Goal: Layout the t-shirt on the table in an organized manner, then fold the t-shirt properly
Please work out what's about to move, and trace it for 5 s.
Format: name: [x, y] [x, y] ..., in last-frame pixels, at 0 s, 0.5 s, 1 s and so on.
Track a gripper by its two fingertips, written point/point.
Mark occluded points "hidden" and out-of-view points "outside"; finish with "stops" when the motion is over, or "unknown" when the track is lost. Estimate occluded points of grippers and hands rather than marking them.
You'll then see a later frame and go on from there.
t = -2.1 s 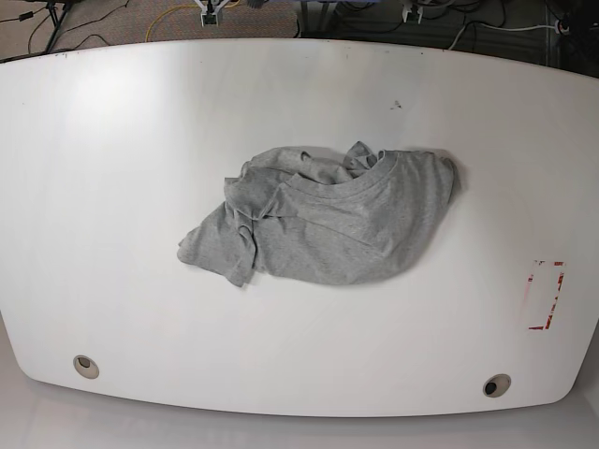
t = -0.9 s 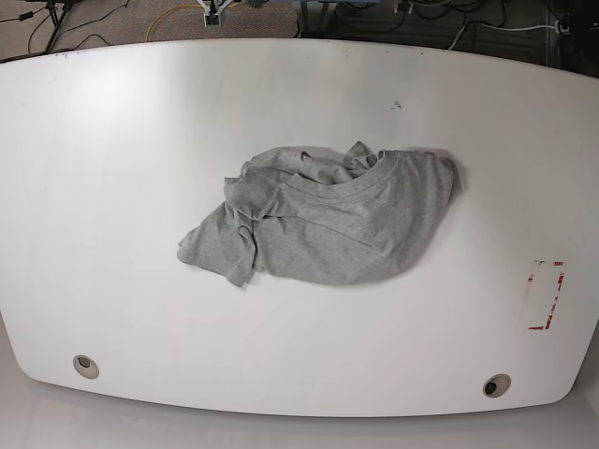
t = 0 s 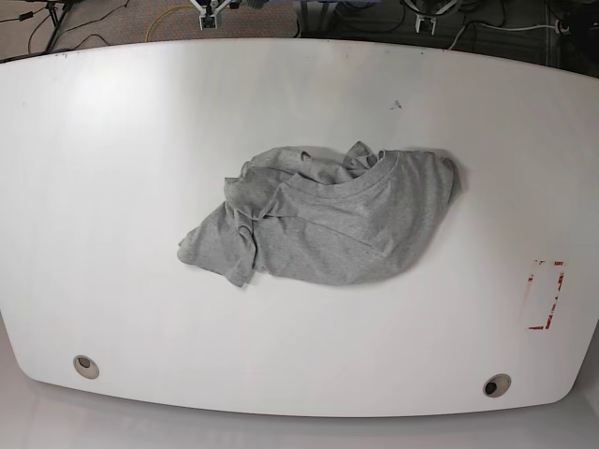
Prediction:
robot's left gripper: [423, 9]/[412, 7] [422, 2]/outside [435, 2]/outside outside outside [490, 27]/[475, 24] [501, 78]/[472, 75] [509, 131]/[471, 129] [512, 150]/[475, 149] stops
robot's right gripper: [233, 6]/[221, 6] [231, 9]/[220, 9] outside outside outside [209, 26]/[193, 28] [195, 95]/[179, 97] [199, 157]/[167, 160] [256, 198]/[224, 208] [276, 220]/[247, 234] [265, 209]/[238, 224]

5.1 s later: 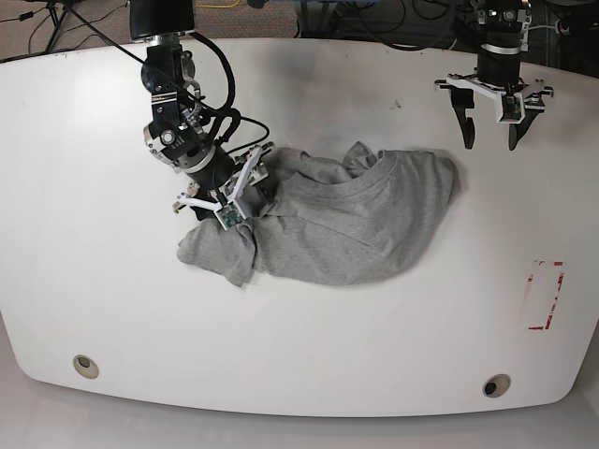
grey t-shirt: [323, 217] [323, 217] [323, 217] [321, 225] [319, 235] [316, 248] [309, 263] [303, 276] [297, 279] [282, 286] [291, 308]
robot's left gripper: [511, 150]/[474, 149] [510, 150]/[473, 149] [509, 150]/[472, 149] [452, 140]/[416, 130] [401, 139]/[367, 125] [394, 145]/[361, 132] [382, 164]/[349, 153] [364, 183]/[335, 175] [354, 179]/[352, 179] [414, 198]/[412, 198] [486, 271]/[484, 271]
robot's right gripper: [266, 205]/[239, 220] [265, 187]/[239, 201] [253, 201]/[251, 202] [264, 245]/[261, 246] [266, 344]/[263, 346] [263, 394]/[260, 395] [261, 418]/[258, 419] [260, 428]/[257, 430] [246, 431]/[243, 433] outside outside

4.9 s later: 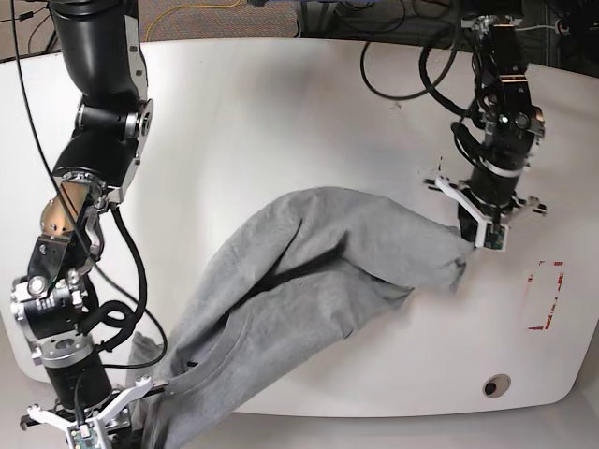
grey t-shirt: [288, 297] [301, 350] [322, 375] [292, 295] [298, 251] [304, 208] [310, 186] [311, 182] stops
robot's left gripper: [468, 254]/[466, 253] [545, 323]/[543, 323] [574, 341]/[571, 341] [562, 241]/[560, 240] [542, 166]/[541, 165] [546, 139]/[544, 138] [552, 127]/[550, 127] [556, 126]/[544, 121] [567, 130]/[535, 117] [562, 127]/[530, 115] [577, 115]/[545, 107]
robot's right gripper: outside outside outside [48, 322]/[46, 322] [87, 194]/[86, 194] [99, 149]/[97, 149] [106, 134]/[104, 134] [116, 131]/[92, 128] [122, 138]/[88, 135] [130, 209]/[95, 208] [157, 270]/[124, 270]

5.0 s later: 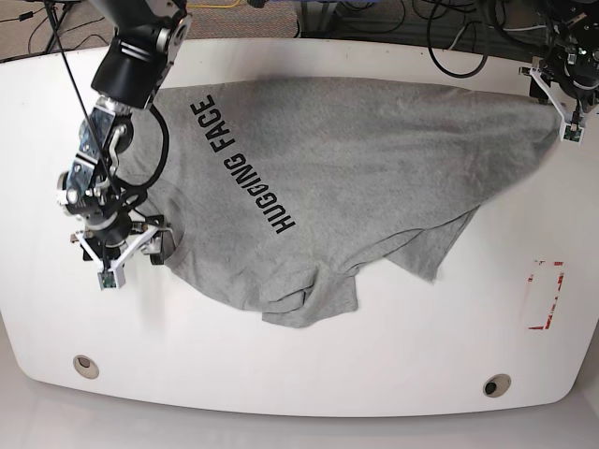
robot's left gripper: [577, 115]/[545, 107] [591, 115]/[559, 111] [595, 114]/[563, 111] [595, 114]/[563, 111] [594, 114]/[562, 111] [595, 114]/[563, 110] [595, 113]/[563, 110] outside/[575, 104] outside/[587, 105] [597, 111]/[574, 123] [579, 129]/[555, 139]
robot's right gripper: [157, 270]/[124, 270] [189, 309]/[159, 308] [201, 300]/[173, 296] [219, 292]/[191, 289] [244, 290]/[215, 290] [236, 296]/[207, 295] [242, 290]/[213, 293] [231, 289]/[230, 289] stops

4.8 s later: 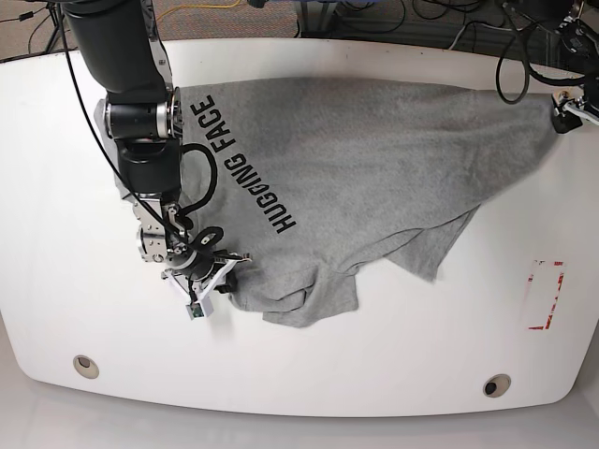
grey t-shirt: [311, 181] [311, 181] [311, 181] [311, 180] [312, 179] [320, 184] [337, 208] [344, 286] [393, 383] [374, 399] [323, 342]
robot's left gripper: [589, 123]/[563, 133] [572, 139]/[548, 150] [544, 156]/[528, 162] [532, 160]/[528, 161] [539, 151]/[537, 151] [553, 181]/[551, 181] [579, 225]/[577, 225] outside outside outside [585, 365]/[583, 364]
robot's right gripper: [233, 286]/[231, 286] [233, 284]/[232, 285] [233, 285]/[232, 285] [233, 285]/[232, 285] [233, 284]/[232, 285] [231, 305]/[229, 305] [224, 337]/[222, 338] [183, 437]/[182, 438] outside outside [51, 376]/[49, 376]

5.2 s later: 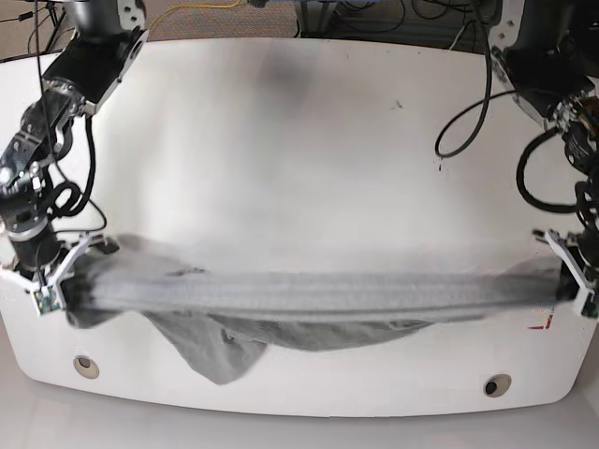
grey t-shirt: [298, 305] [303, 247] [304, 221] [303, 221] [300, 219] [299, 215] stops
robot's left gripper: [565, 302]/[563, 301] [543, 174]/[541, 173] [535, 135]/[534, 134] [536, 172]/[535, 172] [532, 185]/[530, 184] [523, 202]/[506, 193] [566, 240]/[532, 223] [544, 213]/[509, 197] [518, 202]/[485, 187] [517, 200]/[484, 185] [520, 196]/[487, 180]
robot's right gripper: [59, 309]/[57, 310] [95, 189]/[93, 190] [108, 152]/[107, 152] [111, 140]/[110, 140] [118, 124]/[117, 124] [119, 122]/[116, 122] [123, 120]/[108, 121] [118, 136]/[99, 138] [152, 157]/[105, 166] [197, 184]/[151, 198] [193, 177]/[165, 184]

